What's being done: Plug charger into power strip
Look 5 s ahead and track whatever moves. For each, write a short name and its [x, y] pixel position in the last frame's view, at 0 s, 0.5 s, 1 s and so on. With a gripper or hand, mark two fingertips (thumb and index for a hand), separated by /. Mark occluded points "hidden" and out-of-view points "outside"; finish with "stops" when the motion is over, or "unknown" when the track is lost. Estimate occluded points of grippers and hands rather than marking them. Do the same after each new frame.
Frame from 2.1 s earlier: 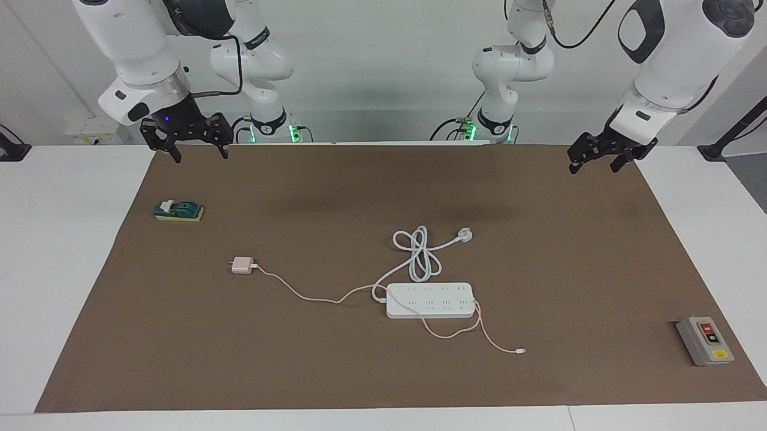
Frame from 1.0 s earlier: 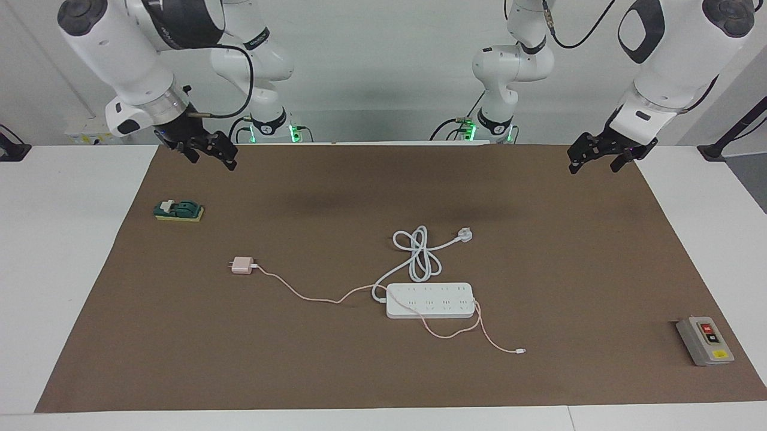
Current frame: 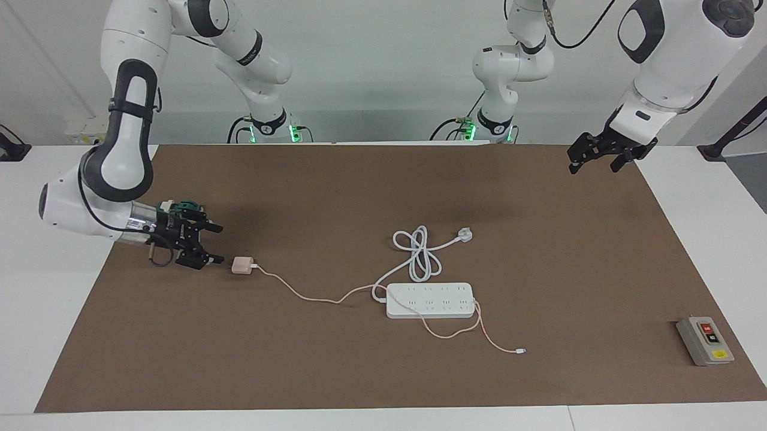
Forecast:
pink charger with cable: [242, 266] [242, 266] [242, 266] [242, 266] [242, 266] [242, 266] [242, 265] [241, 270] [283, 265] [354, 250] [411, 227]
robot's left gripper: [574, 170]/[612, 168] [574, 170]/[612, 168] [574, 170]/[612, 168] [574, 170]/[613, 168] [564, 170]/[597, 172] [555, 172]/[580, 176] [539, 172]/[558, 178] [523, 166]/[538, 177] [505, 165]/[516, 181] [490, 175]/[499, 194] [487, 195]/[489, 217]
robot's right gripper: [222, 232]/[223, 260] [238, 246]/[238, 274] [245, 253]/[245, 281] [247, 256]/[246, 282] [248, 258]/[248, 278] [246, 260]/[244, 284] [247, 260]/[245, 279] [247, 262]/[246, 275] [272, 268]/[271, 284] [348, 248]/[351, 265] [414, 221]/[421, 237]

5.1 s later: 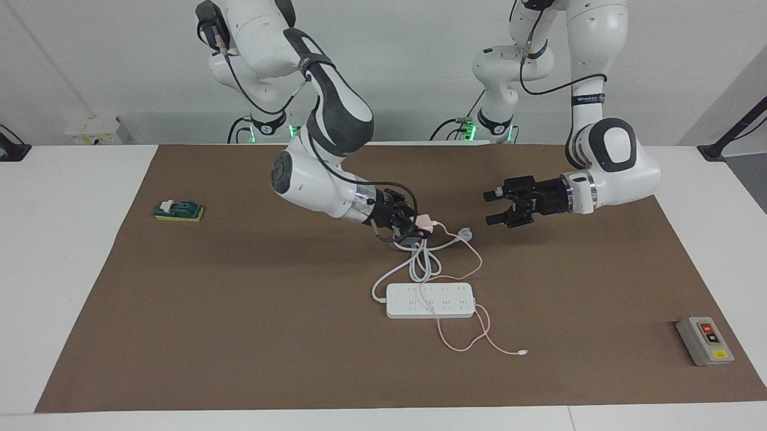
pink charger with cable: [422, 223] [438, 220] [443, 219] [445, 219] [445, 219] [445, 219] [445, 220] [448, 222] [477, 227] [515, 234] [537, 254]
robot's left gripper: [486, 199]/[488, 221] [472, 200]/[471, 223] [452, 198]/[452, 221] [449, 203]/[448, 226] [450, 207]/[448, 229] [447, 209]/[445, 227] [444, 217]/[444, 224] [447, 217]/[447, 224] [467, 221]/[469, 229] [518, 226]/[523, 234] [545, 247]/[554, 255]
robot's right gripper: [420, 219]/[427, 234] [440, 213]/[445, 230] [443, 214]/[448, 231] [443, 214]/[448, 231] [443, 214]/[448, 231] [443, 215]/[447, 231] [443, 215]/[448, 231] [439, 211]/[444, 237] [405, 223]/[406, 258] [311, 211]/[321, 240] [225, 208]/[259, 216]

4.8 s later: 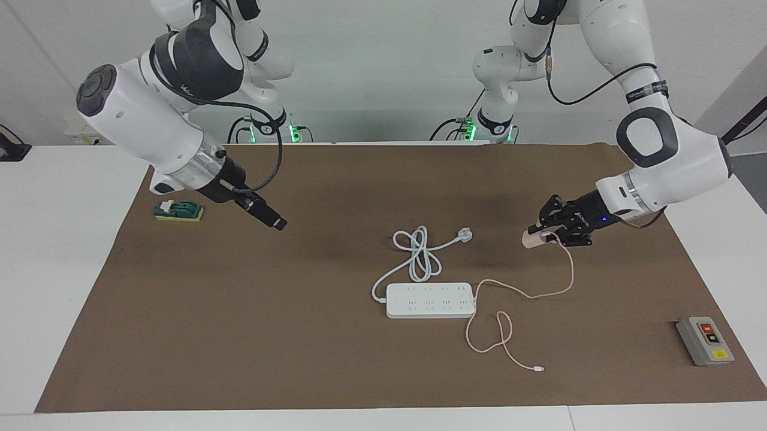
pink charger with cable: [533, 238] [541, 271] [503, 279] [476, 284] [469, 282] stops
robot's left gripper: [532, 233]/[539, 240] [541, 265]/[551, 273] [495, 276]/[503, 285] [477, 281]/[484, 290] [471, 279]/[477, 288] [467, 277]/[472, 286] stops
robot's right gripper: [259, 206]/[281, 224] [204, 203]/[245, 203] [185, 172]/[230, 167] [179, 157]/[223, 153] stops

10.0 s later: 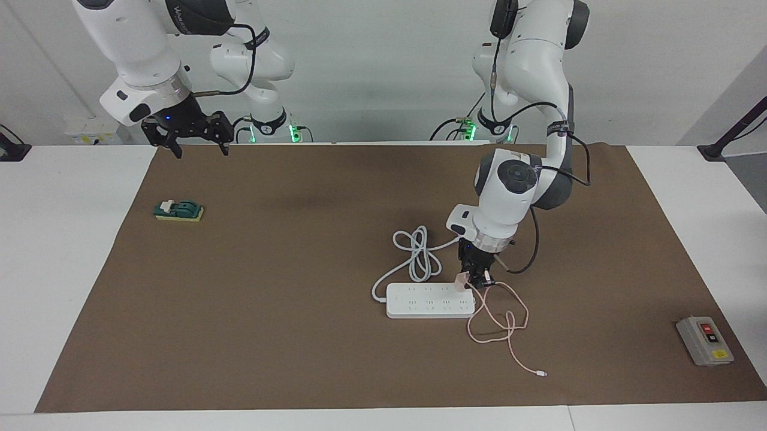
human hand: outside [732, 333]/[727, 308] [752, 340]/[730, 308] [765, 337]/[741, 299] outside outside outside outside outside outside outside
robot's left gripper: [464, 277]/[469, 287] [464, 277]/[469, 287] [464, 277]/[469, 287] [464, 279]/[467, 288] [464, 280]/[466, 290] [464, 281]/[466, 291] [455, 277]/[460, 299] [486, 251]/[497, 284] [548, 181]/[580, 210] [590, 145]/[630, 150] [588, 137]/[623, 134]

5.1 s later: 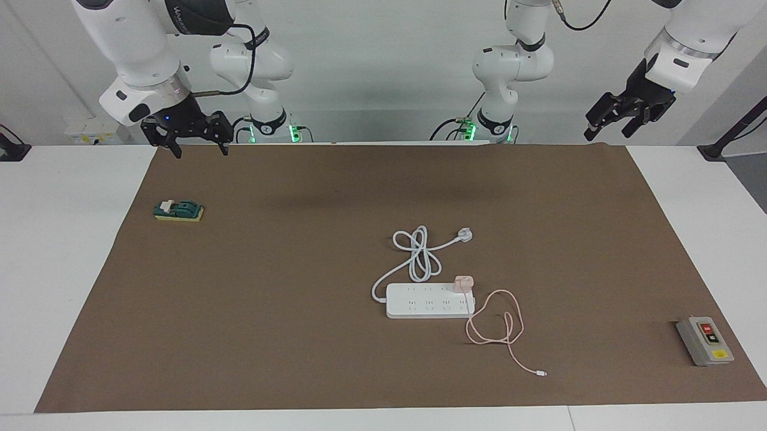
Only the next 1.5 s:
robot's left gripper: [590, 137]/[625, 133] [592, 138]/[629, 133] [597, 149]/[632, 143] [593, 154]/[629, 148]

